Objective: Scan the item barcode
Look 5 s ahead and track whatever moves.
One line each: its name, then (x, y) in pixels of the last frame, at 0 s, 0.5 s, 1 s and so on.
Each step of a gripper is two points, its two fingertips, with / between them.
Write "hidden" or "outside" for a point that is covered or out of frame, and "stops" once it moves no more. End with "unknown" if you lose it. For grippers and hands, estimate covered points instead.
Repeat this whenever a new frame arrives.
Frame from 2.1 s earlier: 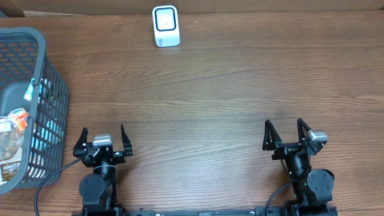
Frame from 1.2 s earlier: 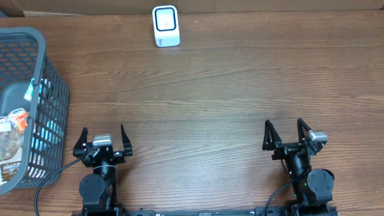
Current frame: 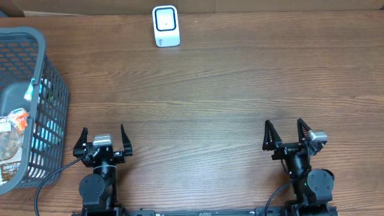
robot's left gripper: (87, 129)/(121, 125) (87, 129)/(121, 125) (87, 128)/(121, 125) (82, 130)/(116, 125) (88, 130)/(121, 125) (82, 105)/(120, 104) (68, 81)/(112, 80) (68, 71)/(108, 64) outside/(19, 75) outside/(11, 99) (15, 138)/(29, 114)

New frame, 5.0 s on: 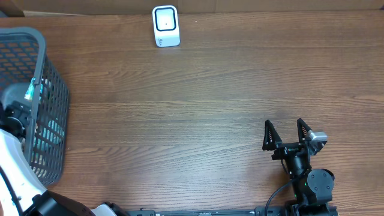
robot's left gripper: (15, 138)/(29, 114) (16, 137)/(32, 112) (19, 133)/(37, 109) (20, 133)/(37, 109) (19, 135)/(37, 110) stops

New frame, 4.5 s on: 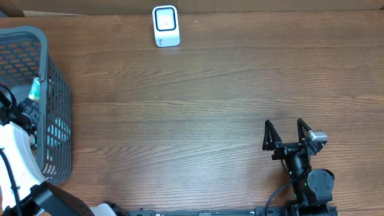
robot's left gripper: (20, 137)/(38, 112) (20, 137)/(38, 112) (20, 137)/(38, 112) (20, 137)/(38, 112) (20, 137)/(38, 112) (20, 137)/(38, 112) (20, 137)/(38, 112) (20, 137)/(38, 112) (22, 139)/(40, 115) (13, 135)/(32, 110) (25, 148)/(38, 128)

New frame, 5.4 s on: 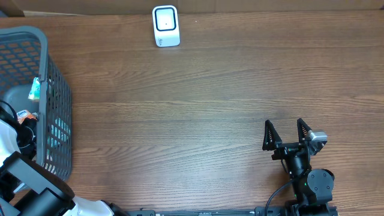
teal wipes packet: (50, 133) (50, 133) (50, 131) (26, 86) (63, 62) (155, 94) (183, 118) (183, 121) (181, 121) stops
robot's left gripper: (36, 151)/(47, 134) (39, 153)/(50, 136) (44, 144)/(45, 143) outside (60, 71)/(60, 71) (150, 95)/(150, 95) (175, 110)/(180, 109) (159, 96)/(179, 94) (139, 84)/(169, 82) (102, 76)/(138, 70) (77, 76)/(111, 62)

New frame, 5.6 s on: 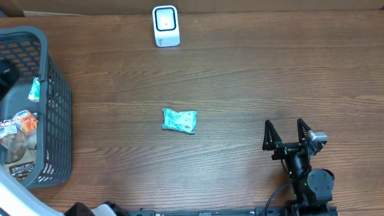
beige and brown snack pouch: (17, 151) (17, 151) (17, 151) (17, 151) (20, 148) (10, 98) (38, 68) (111, 62) (170, 77) (185, 85) (191, 88)
small orange tissue pack: (26, 121) (26, 121) (26, 121) (26, 121) (24, 121) (0, 61) (64, 65) (139, 89) stops
robot's left gripper: outside/(12, 64) (1, 145)/(15, 116) outside/(21, 133) (10, 161)/(31, 143) (21, 150)/(22, 148) outside outside (118, 60)/(119, 60) (177, 81)/(184, 79) (155, 66)/(170, 60) (14, 73)/(37, 53)

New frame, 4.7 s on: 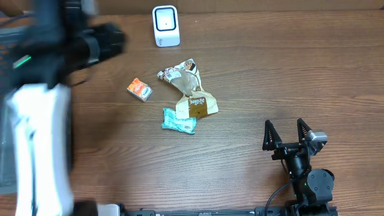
small teal tissue pack: hidden hidden hidden (37, 90) (37, 90) (37, 90) (37, 90) (39, 89) (45, 76) (54, 56) (61, 40)
robot's left gripper: (99, 47)/(120, 37) outside/(12, 64) outside/(11, 76) (14, 98)/(24, 85) (13, 98)/(24, 84) (12, 100)/(23, 86) (7, 97)/(21, 80) (28, 99)/(43, 84) (39, 91)/(39, 90) (12, 67)/(13, 66) (97, 49)/(98, 48)

